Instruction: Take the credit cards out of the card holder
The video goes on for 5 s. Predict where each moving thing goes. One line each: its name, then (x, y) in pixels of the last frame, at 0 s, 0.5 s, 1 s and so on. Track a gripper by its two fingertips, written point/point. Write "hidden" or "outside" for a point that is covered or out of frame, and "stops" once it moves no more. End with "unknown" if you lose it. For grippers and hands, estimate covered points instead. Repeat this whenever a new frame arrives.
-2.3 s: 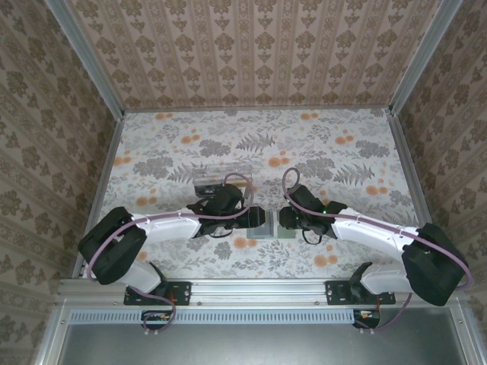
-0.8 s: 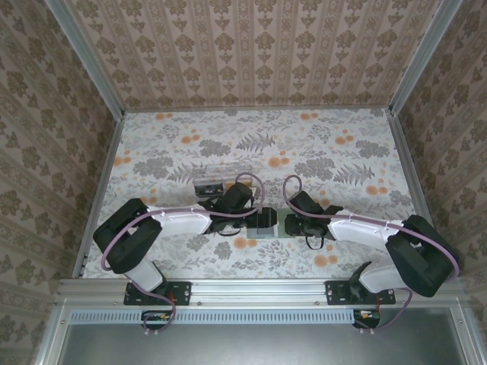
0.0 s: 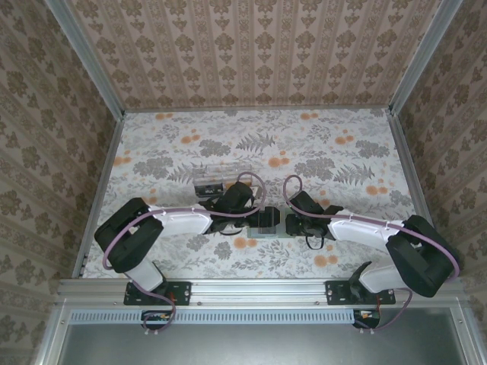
robot's left gripper: (257, 219)/(278, 219) (251, 215)/(269, 215) (255, 219)/(257, 219) (255, 222)/(257, 222) (256, 222)/(258, 222) (257, 222)/(257, 222) (256, 222)/(257, 222) stops
robot's right gripper: (289, 226)/(295, 226) (294, 213)/(302, 214) (276, 220)/(281, 220) (271, 222)/(276, 223) (274, 219)/(275, 219) (279, 219)/(280, 219) stops

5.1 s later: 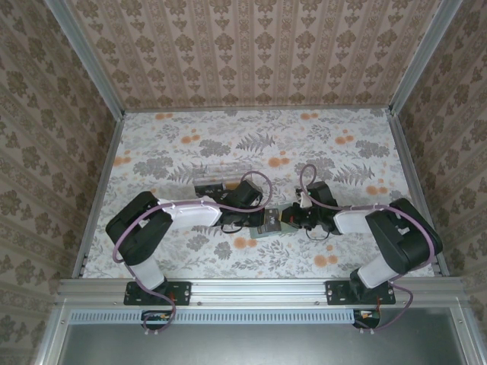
black credit card: (271, 221) (288, 217) (295, 209) (272, 199) (225, 186) hidden hidden hidden hidden (208, 189) (208, 189)
robot's left gripper: (260, 220)/(260, 220) (260, 220)/(260, 220) (254, 217)/(262, 218) (203, 195)/(228, 192) (157, 211)/(182, 203) (149, 219)/(175, 210) (148, 220)/(174, 212) (147, 222)/(173, 213) (147, 223)/(173, 214) (147, 223)/(173, 214) (152, 223)/(178, 214)
robot's right gripper: (280, 218)/(280, 218) (295, 216)/(296, 217) (307, 209)/(307, 209) (274, 192)/(275, 192) (221, 186)/(221, 185) (215, 192)/(215, 192) (209, 187)/(209, 187) (209, 188)/(209, 187) (208, 189)/(208, 189) (208, 185)/(208, 182) (212, 179)/(213, 174)

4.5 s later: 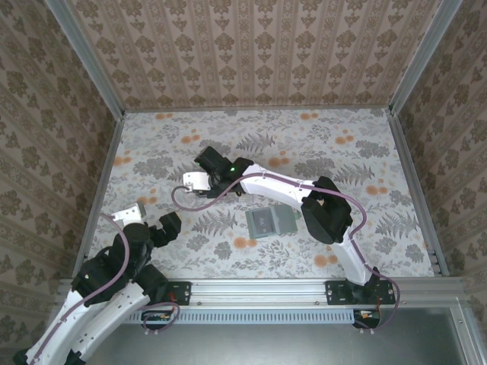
robot's left gripper: (147, 223)/(173, 214) (152, 223)/(178, 214) (187, 220)/(210, 214) (224, 217)/(243, 213) (241, 216)/(257, 212) (247, 217)/(261, 214) (249, 218)/(263, 215) (255, 217)/(269, 214) (247, 220)/(263, 217) stops
robot's right gripper: (208, 186)/(208, 182) (212, 180)/(213, 174) (263, 173)/(270, 170) (286, 212)/(292, 211) (292, 216)/(295, 216) (287, 220)/(290, 220) stops

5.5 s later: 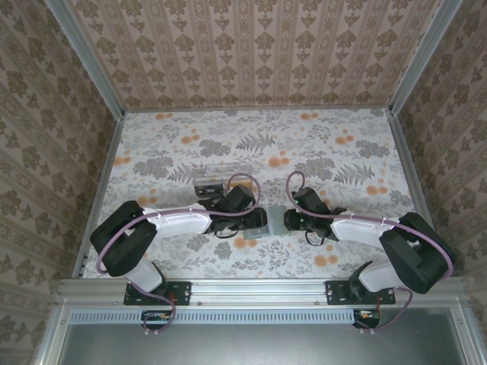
black credit card: (259, 223) (261, 222) (262, 222) (263, 221) (263, 221) (262, 221) (261, 221) (261, 221) (265, 220) stops
robot's left gripper: (247, 222)/(263, 220) (250, 221)/(267, 219) (251, 220)/(274, 218) (253, 220)/(276, 217) (249, 216)/(272, 214) (252, 217)/(253, 217) (251, 222)/(252, 222) (252, 222)/(252, 222) (252, 222)/(252, 222) (252, 222)/(252, 222) (257, 219)/(257, 219)
robot's right gripper: (286, 219)/(290, 219) (286, 219)/(290, 219) (286, 219)/(290, 219) (286, 219)/(290, 219) (292, 211)/(298, 211) (281, 214)/(285, 214) (268, 217)/(271, 218) (266, 219)/(270, 220) (269, 217)/(270, 217) (275, 216)/(276, 216) (274, 217)/(275, 217)

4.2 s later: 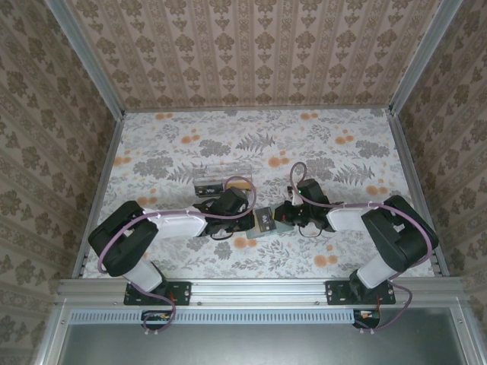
black credit card: (266, 219) (267, 219) (268, 219) (270, 218) (278, 214) (285, 203) (259, 191) (228, 182) hidden hidden hidden
robot's left gripper: (252, 222)/(252, 222) (252, 223)/(252, 223) (258, 220)/(258, 220) (259, 220)/(259, 220) (259, 220)/(259, 220) (252, 214)/(263, 213) (193, 198)/(217, 193) (153, 217)/(177, 210) (148, 223)/(173, 215) stops
robot's right gripper: (273, 216)/(274, 216) (275, 216)/(275, 216) (274, 217)/(275, 217) (272, 216)/(273, 217) (283, 211)/(283, 212) (295, 203)/(296, 204) (264, 185)/(265, 184) (216, 186)/(216, 185) (211, 190)/(211, 189) stops

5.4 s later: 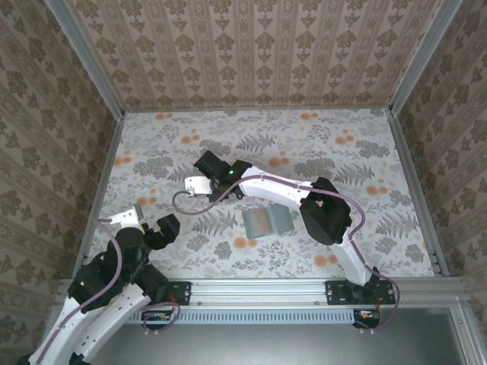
green card holder: (268, 221) (268, 221) (268, 221) (268, 221) (267, 221) (260, 223) stops
robot's left gripper: (147, 224)/(172, 215) (148, 224)/(173, 215) (167, 221)/(191, 214) (202, 222)/(224, 215) (230, 218)/(248, 214) (235, 222)/(252, 219) (238, 223)/(253, 220) (241, 222)/(257, 219) (242, 222)/(261, 218) (237, 221)/(255, 219) (239, 223)/(257, 221)
robot's right gripper: (211, 189)/(211, 184) (211, 183)/(211, 177) (228, 178)/(231, 172) (276, 200)/(281, 199) (288, 215)/(292, 214) (281, 223)/(285, 222) stops

